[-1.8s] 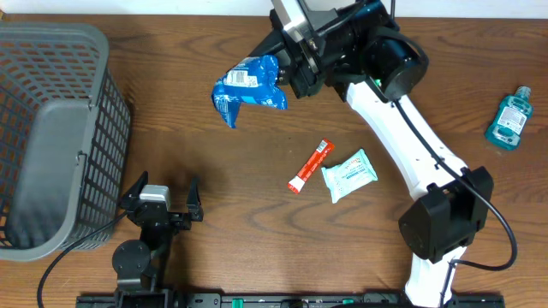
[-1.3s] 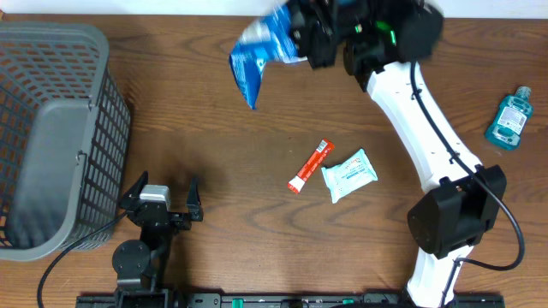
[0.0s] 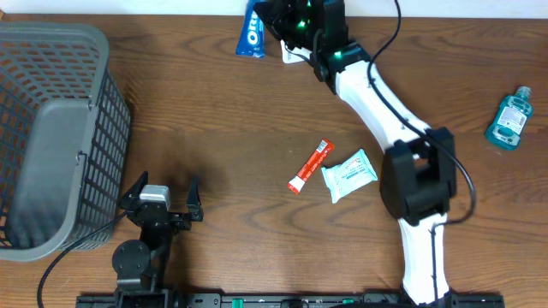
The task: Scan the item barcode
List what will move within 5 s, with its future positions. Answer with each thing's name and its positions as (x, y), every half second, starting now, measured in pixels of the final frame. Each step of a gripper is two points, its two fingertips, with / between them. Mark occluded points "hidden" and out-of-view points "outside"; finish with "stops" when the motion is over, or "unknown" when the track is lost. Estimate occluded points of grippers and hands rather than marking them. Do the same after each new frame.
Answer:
blue Oreo packet: (255, 26) (271, 39) (272, 40) (385, 74) (481, 123) (535, 163) hidden (546, 180) stops
robot's right gripper: (259, 7)/(259, 7) (272, 31)/(272, 31) (274, 27)/(274, 27) (380, 47)/(380, 47) (523, 108)/(523, 108) outside (525, 121)/outside (378, 114)/(420, 135) (343, 141)/(368, 161) (330, 154)/(347, 171) (342, 167)/(353, 177)

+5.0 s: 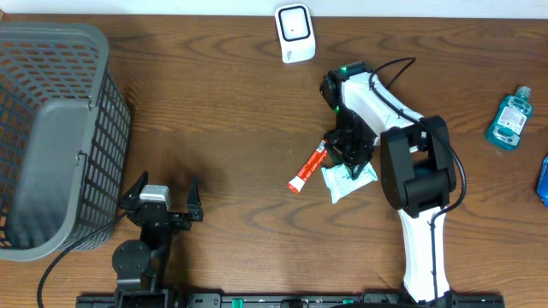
pale mint wipes packet: (349, 175) (348, 179) (303, 150) (273, 128) (276, 126) (282, 110) hidden hidden (296, 13) (315, 17) (396, 68)
robot's right gripper: (341, 166)/(354, 178) (347, 177)/(347, 178) (290, 144)/(290, 144) (269, 128)/(269, 128) (268, 122)/(268, 122) (289, 118)/(289, 118) (278, 55)/(278, 55) (297, 9)/(297, 8) (293, 19)/(293, 19) (308, 38)/(308, 37) (424, 81)/(424, 81)

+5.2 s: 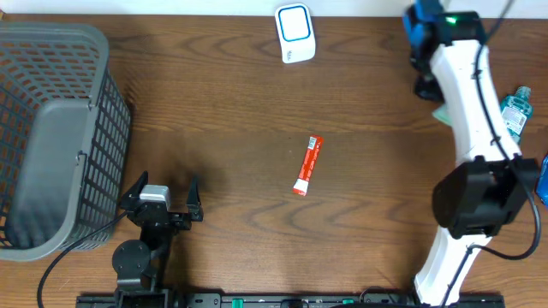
pale mint wipes packet: (451, 109) (489, 135) (520, 157) stops
robot's right gripper: (462, 102)/(462, 102) (521, 144)/(522, 144) (507, 136)/(544, 162) (421, 93)/(459, 113) (301, 137)/(335, 143) (295, 143)/(317, 149) (304, 166)/(313, 168) (314, 169)/(314, 169) (301, 174)/(335, 157) (301, 160)/(330, 156) (308, 168)/(322, 167)

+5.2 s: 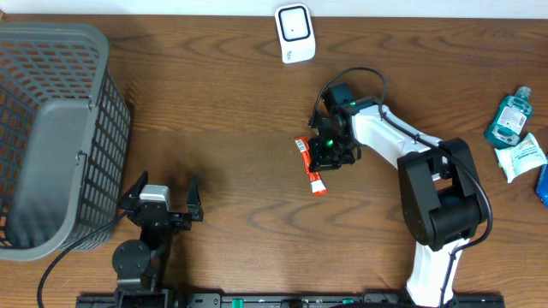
red stick sachet: (311, 166) (312, 163) (313, 162) (315, 137) (318, 57) (324, 37) (330, 40) stops
robot's right gripper: (313, 172)/(313, 172) (320, 173)/(320, 173) (317, 173)/(317, 173) (318, 166)/(318, 166) (325, 66)/(325, 66) (328, 25)/(328, 25) (325, 23)/(325, 23) (334, 33)/(334, 33) (337, 39)/(364, 27) (317, 47)/(346, 44) (323, 43)/(351, 43)

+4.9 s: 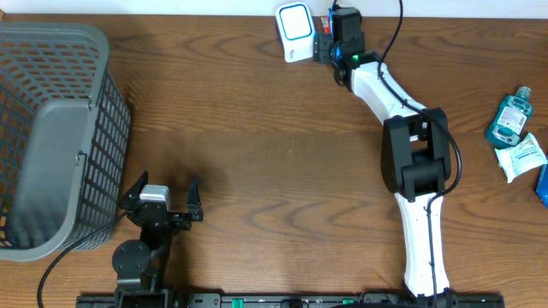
red stick sachet: (330, 40) (330, 40) (336, 47) (349, 81) hidden hidden (323, 21) (322, 35) (320, 54) (315, 50) (312, 48)
robot's right gripper: (320, 40)/(349, 39) (321, 49)/(350, 49) (335, 48)/(335, 48) (344, 99)/(344, 99) (319, 75)/(319, 75) (324, 41)/(324, 41) (347, 36)/(347, 36) (323, 43)/(323, 43) (322, 57)/(322, 57) (316, 52)/(316, 52) (313, 50)/(313, 50)

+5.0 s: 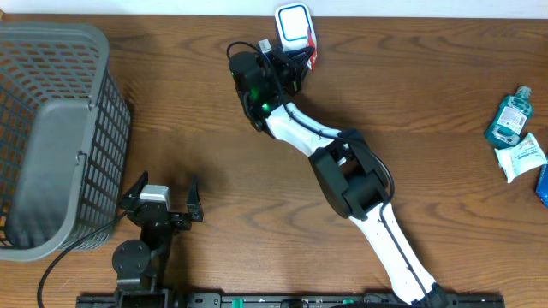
red stick sachet: (312, 48) (342, 26) hidden hidden (544, 169) stops
teal mouthwash bottle: (509, 120) (509, 120) (510, 114) (511, 109) (509, 104) stops
robot's right gripper: (313, 50)/(313, 50) (352, 31)/(352, 30) (477, 55)/(477, 55) outside (529, 105)/outside outside outside (368, 12)/outside (353, 70)/(406, 36) (351, 82)/(403, 48) (418, 69)/(498, 38)

